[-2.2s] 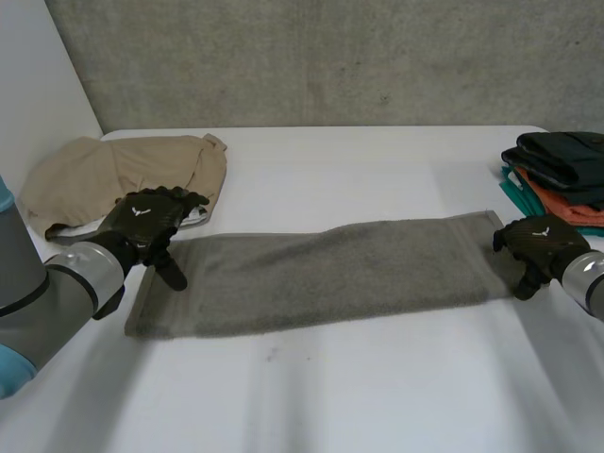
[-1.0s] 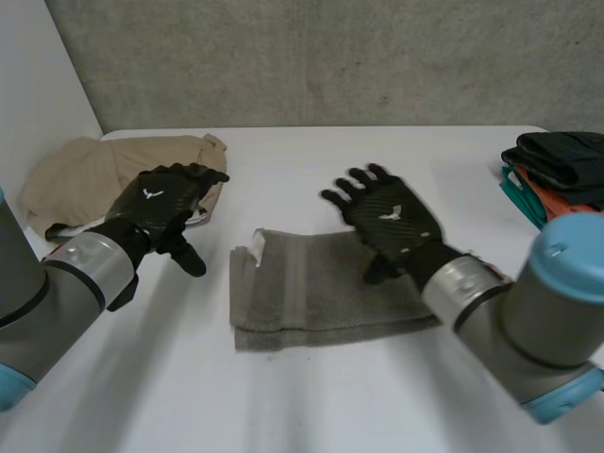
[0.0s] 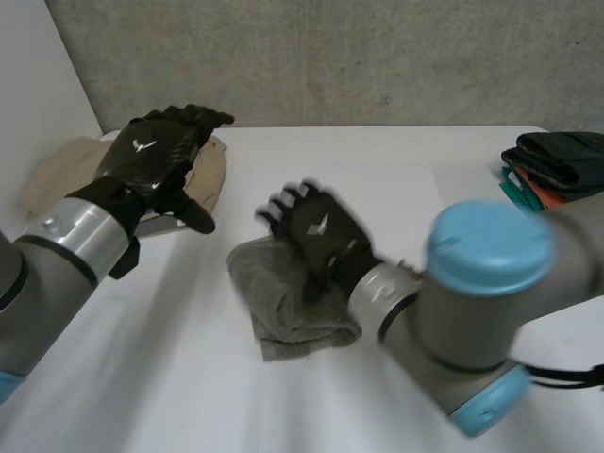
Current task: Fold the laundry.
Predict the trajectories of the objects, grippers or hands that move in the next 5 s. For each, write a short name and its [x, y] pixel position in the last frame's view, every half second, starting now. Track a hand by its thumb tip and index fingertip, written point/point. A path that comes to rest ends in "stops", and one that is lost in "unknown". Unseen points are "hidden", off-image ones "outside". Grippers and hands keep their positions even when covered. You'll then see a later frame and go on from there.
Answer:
gray towel: [291, 296] [289, 295] [287, 294] [285, 292] [292, 264] [358, 165] [511, 157] [572, 152] stops
left robot hand: [209, 228]/[231, 119] [233, 235]/[268, 124] [257, 241]/[305, 130] [289, 270]/[362, 151] [298, 284]/[378, 166] [294, 243]/[366, 113] [312, 248]/[382, 122] [253, 214]/[305, 97] [142, 153]/[166, 49] [132, 201]/[152, 130] [172, 212]/[192, 153]
right robot hand: [310, 298]/[260, 213] [320, 315]/[269, 231] [330, 332]/[279, 248] [323, 363]/[277, 277] [323, 304]/[299, 230] [356, 175]/[344, 132] outside outside [488, 109]/[477, 5] [438, 246]/[411, 168] [452, 265]/[426, 190]

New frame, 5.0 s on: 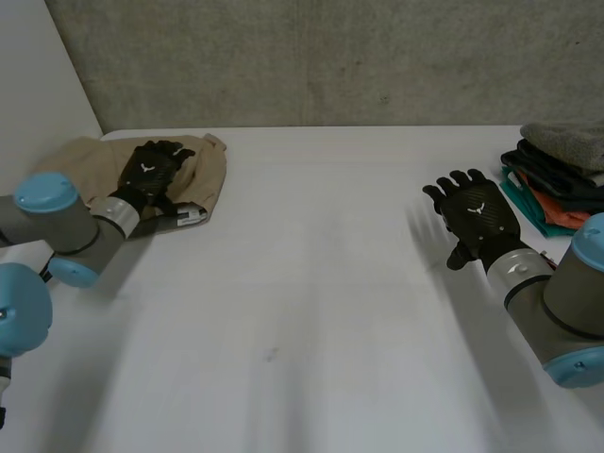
khaki shorts: [125, 187] [127, 181] [307, 231] [307, 241] [307, 244] [324, 212] [342, 229] [346, 250] [344, 250] [322, 244] [334, 233]
left robot hand: [172, 212]/[192, 153] [190, 163]/[200, 138] [422, 247]/[451, 201] [269, 220]/[300, 154] [216, 224]/[248, 157] [215, 191]/[231, 156] [248, 258]/[276, 200] [223, 286]/[254, 205] [206, 294]/[227, 235] [204, 254]/[216, 218] [190, 203]/[202, 173]
right robot hand: [452, 265]/[426, 190] [459, 260]/[431, 183] [503, 240]/[492, 160] [432, 306]/[413, 222] [396, 317]/[376, 269] [430, 220]/[414, 182] [432, 171]/[418, 111] [453, 207]/[430, 125] [425, 302]/[399, 238] [421, 272]/[398, 226] [454, 191]/[431, 155]

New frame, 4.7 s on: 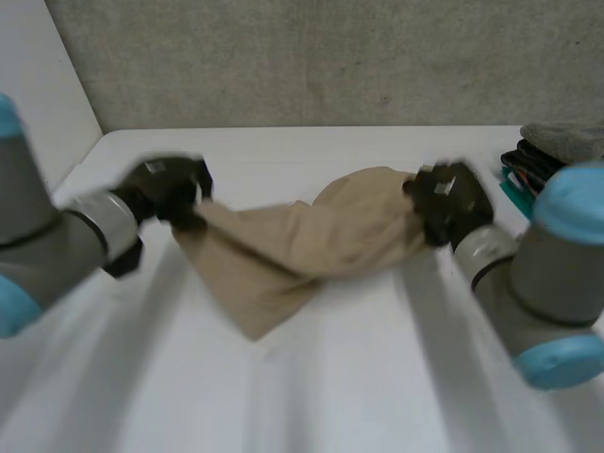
khaki shorts: [310, 241] [351, 228] [322, 66] [303, 213] [314, 299] [307, 172] [298, 69] [302, 250] [304, 326] stops
left robot hand: [200, 225]/[207, 196] [184, 188]/[198, 157] outside [209, 282]/[224, 258] [170, 395]/[205, 366] [173, 243]/[198, 209] [188, 120]/[201, 84] [199, 343]/[229, 304] [184, 378]/[251, 300] [234, 248]/[254, 221] [208, 262]/[225, 236]
right robot hand: [431, 238]/[410, 196] [469, 160]/[445, 127] outside [398, 225]/[379, 190] [433, 352]/[403, 324] [424, 223]/[404, 190] [409, 109]/[398, 69] [420, 288]/[394, 256] [440, 370]/[409, 340] [438, 357]/[404, 322] [442, 353]/[409, 315]

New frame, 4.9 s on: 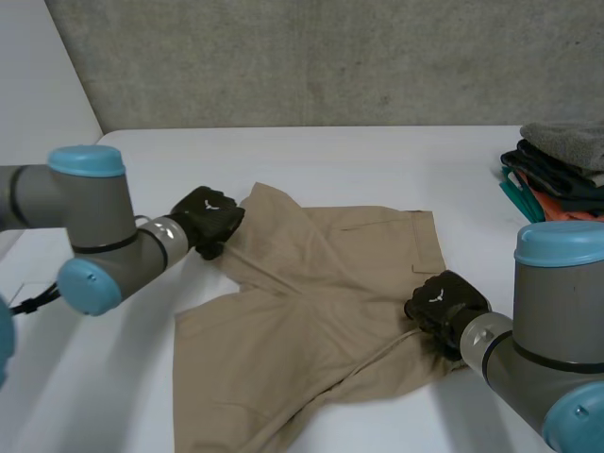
khaki shorts: [304, 324] [300, 322] [302, 323] [305, 324] [307, 326] [319, 275] [328, 249] [334, 259] [341, 269] stops
left robot hand: [217, 252]/[228, 235] [172, 301]/[213, 239] [170, 345]/[207, 291] [167, 389]/[201, 344] [165, 432]/[195, 396] [208, 288]/[234, 226] [234, 205]/[257, 125] [232, 212]/[256, 125] [231, 220]/[256, 125] [258, 225]/[298, 127] [284, 231]/[341, 129]
right robot hand: [444, 353]/[411, 315] [437, 352]/[404, 314] [442, 354]/[411, 317] [448, 355]/[419, 321] [453, 357]/[427, 324] [426, 257]/[405, 196] [399, 203]/[376, 123] [370, 217]/[337, 134] [342, 230]/[298, 144] [367, 253]/[323, 169] [392, 277]/[348, 194]

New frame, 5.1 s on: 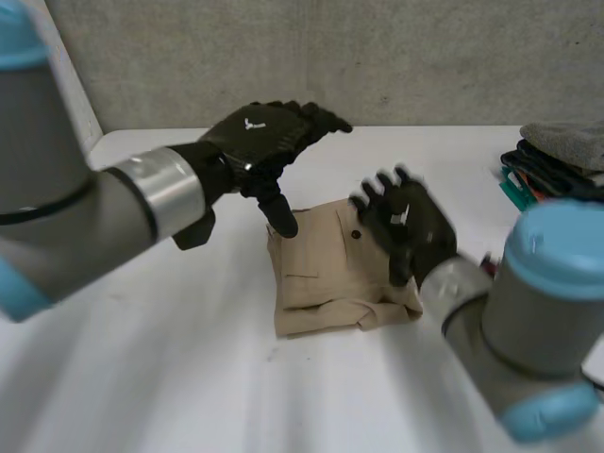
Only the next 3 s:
gray towel: [571, 148] hidden hidden hidden [567, 163] stops
khaki shorts: [341, 269] [373, 187] [405, 106] [474, 87] [574, 144] [576, 137] [577, 138]
left robot hand: [290, 232]/[349, 129] [294, 214]/[358, 90] [299, 195]/[367, 51] [309, 199]/[377, 48] [324, 228]/[392, 85] [310, 179]/[350, 31] [135, 209]/[158, 102]
right robot hand: [397, 281]/[353, 199] [422, 188]/[391, 124] [447, 94]/[430, 50] [462, 38]/[453, 5] outside outside [428, 214]/[415, 159]

